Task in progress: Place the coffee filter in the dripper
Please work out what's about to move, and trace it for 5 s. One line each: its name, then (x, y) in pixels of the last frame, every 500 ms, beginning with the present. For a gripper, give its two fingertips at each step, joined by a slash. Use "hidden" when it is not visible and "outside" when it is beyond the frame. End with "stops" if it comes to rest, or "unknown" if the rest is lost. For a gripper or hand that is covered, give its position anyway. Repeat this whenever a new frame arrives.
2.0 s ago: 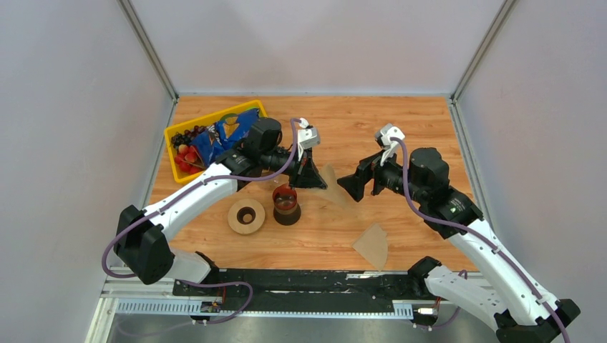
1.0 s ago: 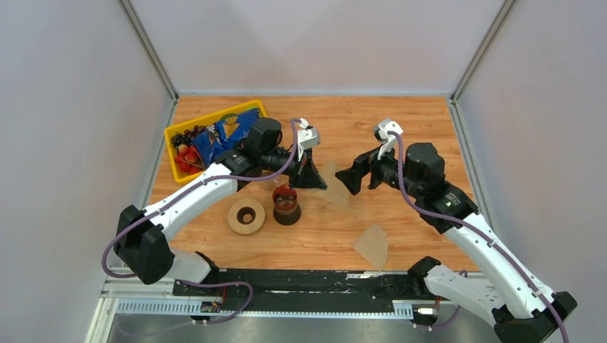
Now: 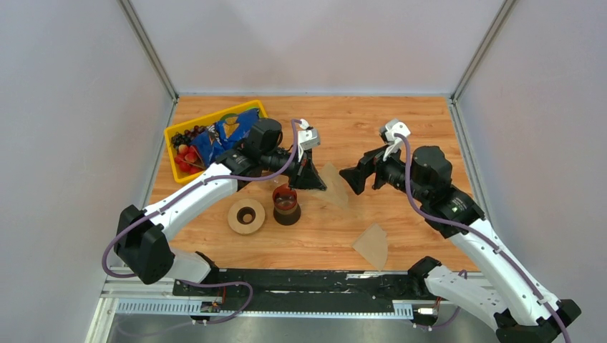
brown paper coffee filter: (333, 187) (332, 188) (329, 191) (329, 195) (330, 199) (331, 198) (334, 191) (345, 169) (342, 158) stops
robot's left gripper: (327, 188)/(327, 188) (327, 189)/(327, 189) (327, 191)/(327, 191) (325, 198)/(325, 198) (325, 202)/(325, 202) (325, 203)/(325, 203) (329, 182)/(326, 203) (314, 143)/(331, 158) (330, 151)/(347, 163) (324, 157)/(346, 170) (314, 152)/(340, 163)
robot's right gripper: (341, 171)/(364, 154) (338, 174)/(361, 157) (335, 185)/(353, 168) (334, 191)/(343, 178) (333, 197)/(335, 191) (331, 199)/(331, 199) (336, 191)/(336, 191) (350, 170)/(350, 170) (346, 160)/(346, 160) stops

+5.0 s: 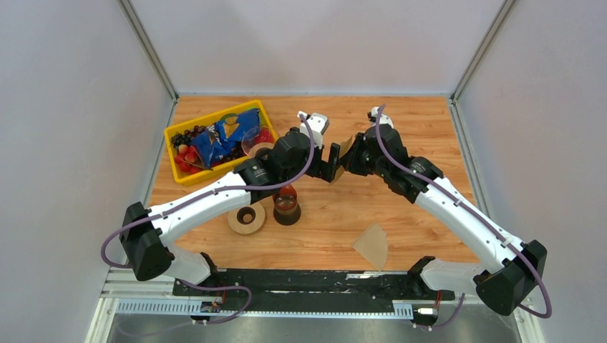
brown paper coffee filter: (343, 156) (341, 159) (339, 160) (340, 163) (338, 166) (338, 167) (335, 173) (330, 178) (320, 162) (295, 140) (270, 135)
robot's left gripper: (314, 152)/(340, 163) (313, 147)/(340, 157) (321, 149)/(343, 157) (327, 153)/(343, 161) (329, 155)/(332, 156) (327, 159)/(327, 159) (325, 171)/(325, 171) (319, 162)/(319, 162) (310, 150)/(310, 150) (275, 130)/(275, 130) (250, 128)/(250, 128)
robot's right gripper: (341, 160)/(341, 160) (341, 160)/(341, 160) (343, 161)/(343, 161) (343, 162)/(343, 162) (346, 167)/(346, 167) (353, 169)/(353, 169) (352, 177)/(352, 177) (339, 179)/(347, 175) (343, 159)/(368, 145) (366, 155)/(394, 149) (364, 160)/(393, 154)

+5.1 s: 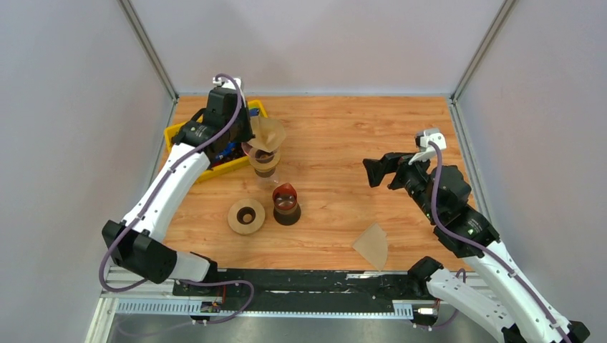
brown paper coffee filter: (267, 135) (262, 142) stops
robot's left gripper: (251, 130)/(251, 130) (243, 137)/(264, 135) (235, 127)/(263, 124) (237, 124)/(265, 121) (258, 139)/(261, 139) (262, 151)/(262, 151) (263, 155)/(266, 154) (261, 153)/(267, 153) (262, 155)/(266, 155) (260, 151)/(268, 151) (255, 141)/(270, 141)

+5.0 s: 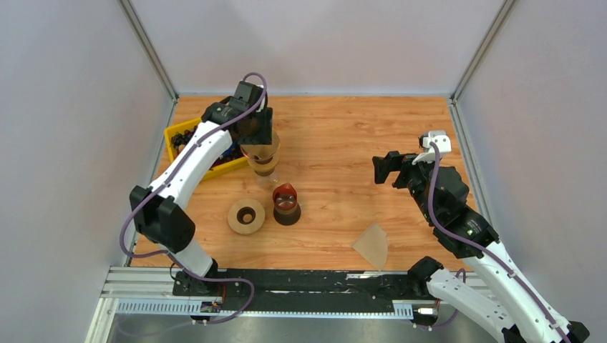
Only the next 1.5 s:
robot's left gripper: (255, 142)/(270, 142) (204, 127)/(236, 119) (168, 171)/(192, 151) (167, 169)/(191, 148)
robot's right gripper: (375, 157)/(406, 155) (390, 153)/(422, 157) (413, 151)/(445, 164) (415, 151)/(447, 165)

